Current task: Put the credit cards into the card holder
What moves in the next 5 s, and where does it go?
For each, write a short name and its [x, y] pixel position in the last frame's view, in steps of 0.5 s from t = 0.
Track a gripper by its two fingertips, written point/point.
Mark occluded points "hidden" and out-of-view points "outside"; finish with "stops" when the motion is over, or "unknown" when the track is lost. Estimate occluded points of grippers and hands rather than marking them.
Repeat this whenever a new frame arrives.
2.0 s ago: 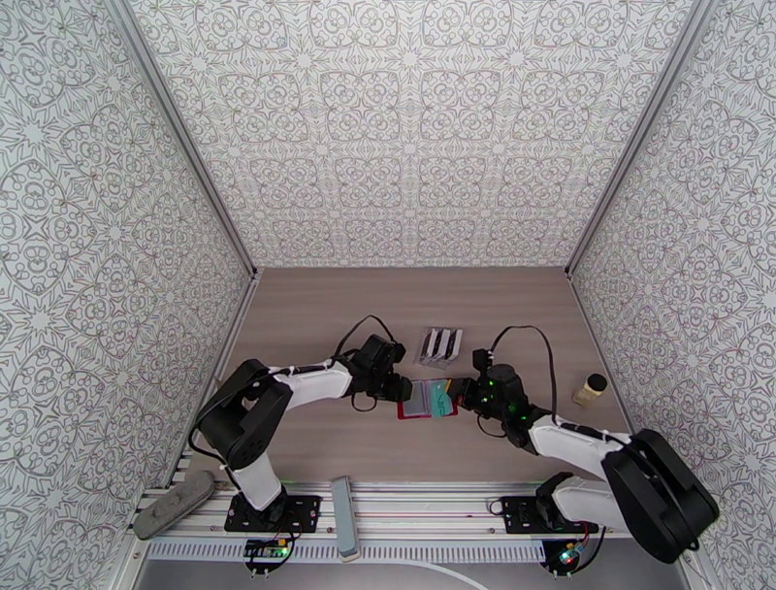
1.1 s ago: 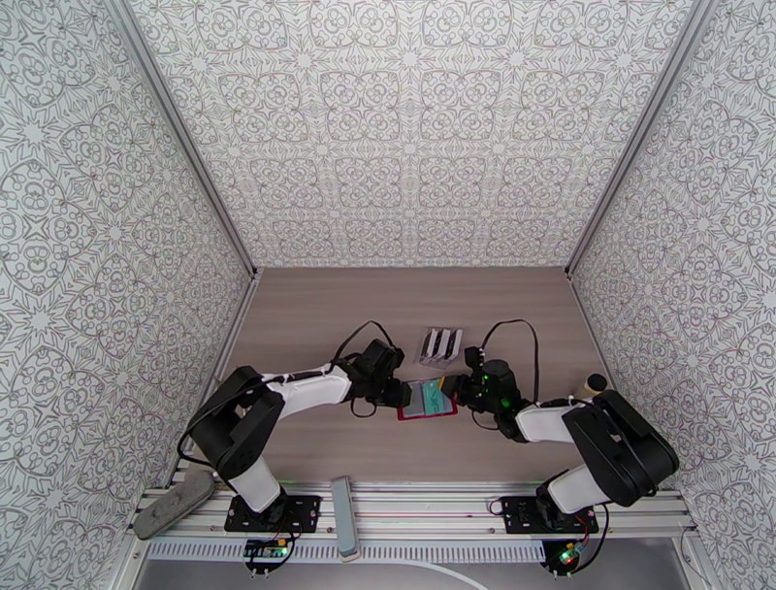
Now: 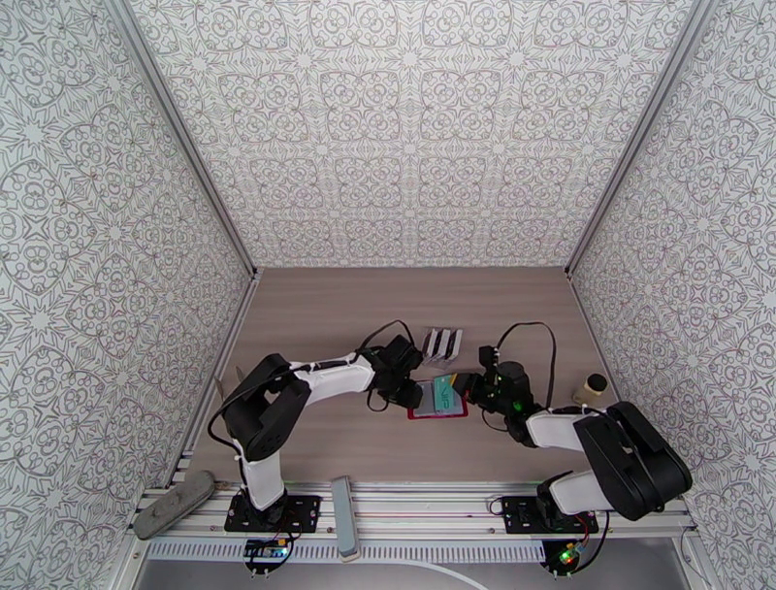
red card holder: [438, 398] [446, 400] [450, 401] [451, 401] [452, 402] [452, 402] [451, 403] [451, 403] [458, 403] stops
teal credit card: [446, 393] [453, 393] [457, 395] [458, 397] [457, 398] [456, 400] [453, 402] [452, 402] [457, 402] stops
right gripper: [452, 380]/[452, 380] [461, 381]/[461, 381] [465, 383]/[465, 383] [466, 384]/[466, 384] [466, 386]/[466, 386] [465, 387]/[465, 387] [463, 390]/[463, 390] [461, 388]/[461, 388] [461, 386]/[461, 386] [462, 385]/[464, 390] [461, 389]/[463, 394]

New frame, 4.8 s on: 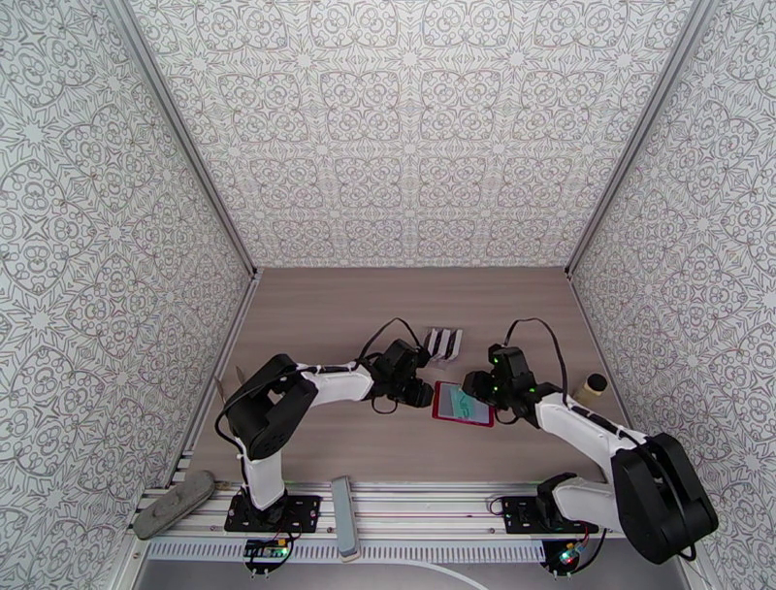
teal credit card: [462, 403] [462, 403] [460, 403] [458, 403] [454, 402] [450, 401] stops
right gripper: [463, 384]/[466, 390] [458, 397]/[460, 399] [453, 397]/[454, 399] [449, 396]/[450, 398] [445, 396]/[446, 398] [441, 396]/[443, 398] [440, 395]/[441, 397] [440, 395]/[441, 397] [438, 392]/[439, 394] [436, 389]/[437, 391] [447, 389]/[448, 392]

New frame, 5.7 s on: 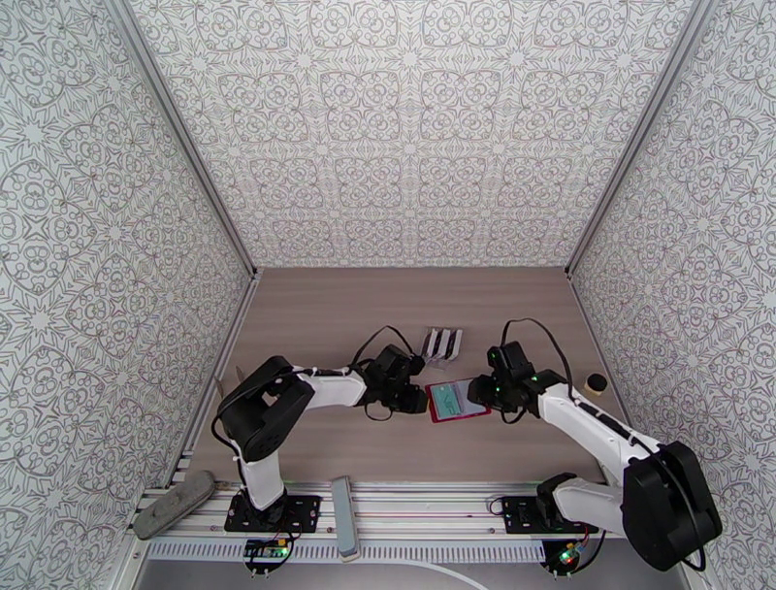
right gripper: [468, 391]/[469, 393] [457, 394]/[458, 396] [447, 396]/[448, 398] [441, 396]/[442, 399] [437, 394]/[438, 396] [453, 384]/[455, 388] [464, 381]/[467, 387] [464, 386]/[468, 392] stops

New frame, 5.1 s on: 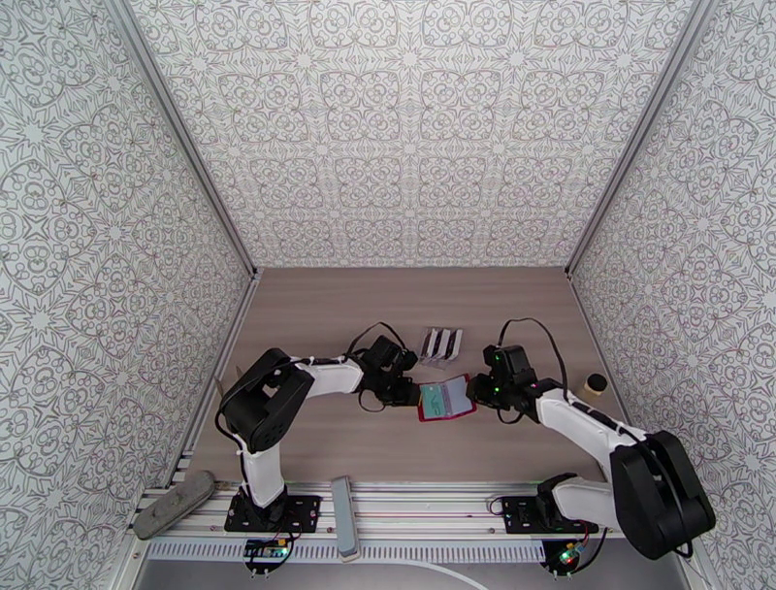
left gripper: [421, 396]/[421, 396] [421, 396]/[421, 396] [421, 396]/[421, 396] [420, 396]/[420, 396] [420, 396]/[420, 396] [409, 393]/[409, 393] [395, 389]/[395, 389] [398, 377]/[398, 377] [419, 373]/[419, 373] [432, 385]/[432, 385] [432, 393]/[432, 393]
right gripper: [467, 387]/[470, 393] [456, 388]/[459, 393] [443, 390]/[445, 393] [430, 392]/[433, 395] [418, 395]/[421, 397] [411, 396]/[413, 399] [408, 396]/[410, 400] [409, 392]/[412, 398] [425, 385]/[429, 393] [439, 388]/[444, 398] [439, 391]/[445, 401]

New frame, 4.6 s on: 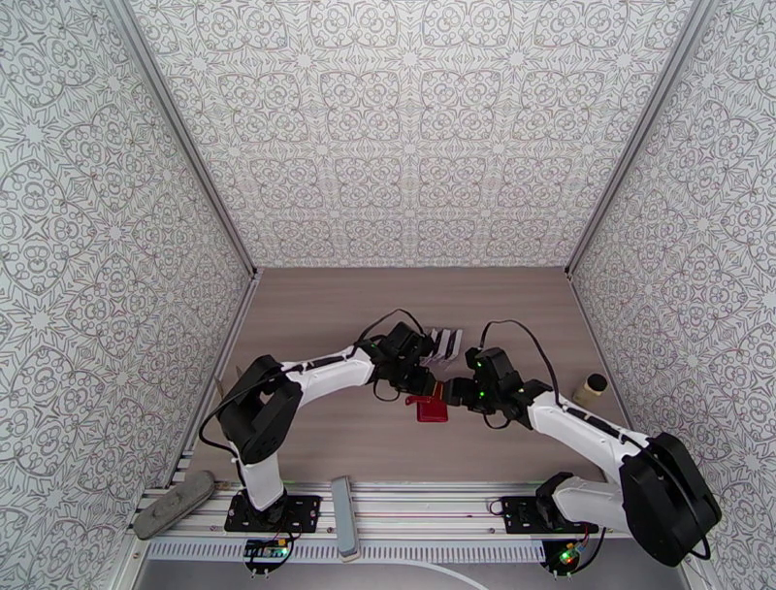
red card holder: [432, 402] [432, 402] [431, 402] [430, 401] [429, 400] [428, 400] [435, 395] [450, 392] [469, 393] [476, 392] [465, 394]
left gripper: [434, 388]/[434, 388] [431, 395]/[431, 395] [428, 398]/[428, 398] [426, 397]/[426, 397] [424, 397]/[424, 397] [423, 396]/[423, 396] [419, 395]/[419, 395] [416, 391]/[416, 391] [415, 388]/[415, 388] [406, 384]/[406, 384] [391, 378]/[391, 378]
right gripper: [441, 390]/[446, 399] [438, 391]/[445, 401] [435, 393]/[441, 402] [433, 395]/[437, 401] [433, 397]/[435, 400] [432, 396]/[433, 399] [438, 392]/[440, 394] [451, 388]/[452, 391] [465, 389]/[466, 392] [468, 388]/[470, 391] [454, 389]/[455, 392]

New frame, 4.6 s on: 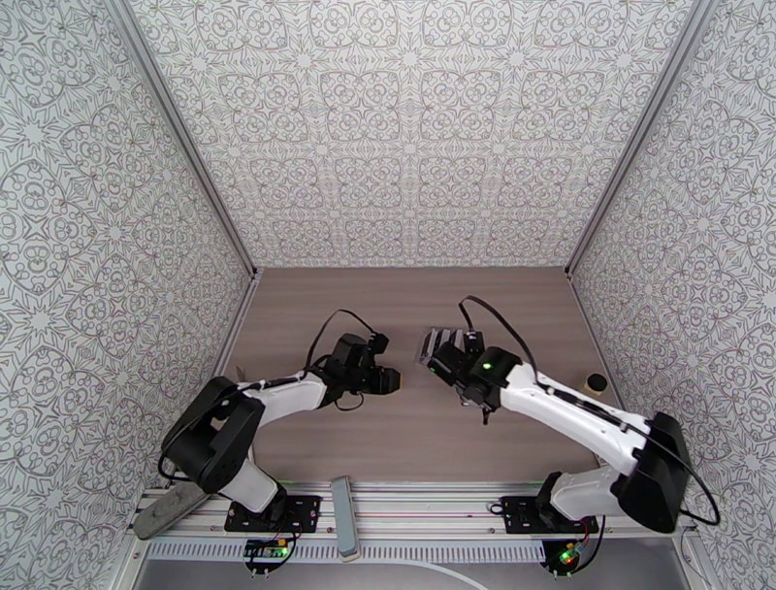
red card holder: [474, 391] [463, 395] [457, 401] [453, 402] [449, 404] stops
left gripper: [401, 381]/[401, 381] [388, 378]/[388, 378] [387, 379]/[387, 379] [385, 379]/[385, 379] [384, 379]/[384, 379] [384, 380]/[384, 380] [390, 383]/[390, 383] [401, 388]/[401, 388] [424, 396]/[424, 396] [434, 395]/[434, 395] [438, 393]/[438, 393]
right gripper: [467, 387]/[468, 390] [451, 390]/[452, 392] [445, 396]/[446, 398] [442, 397]/[443, 400] [438, 398]/[439, 401] [432, 398]/[435, 403] [431, 397]/[435, 403] [436, 395]/[440, 401] [452, 392]/[456, 398] [458, 390]/[462, 397] [461, 390]/[464, 397]

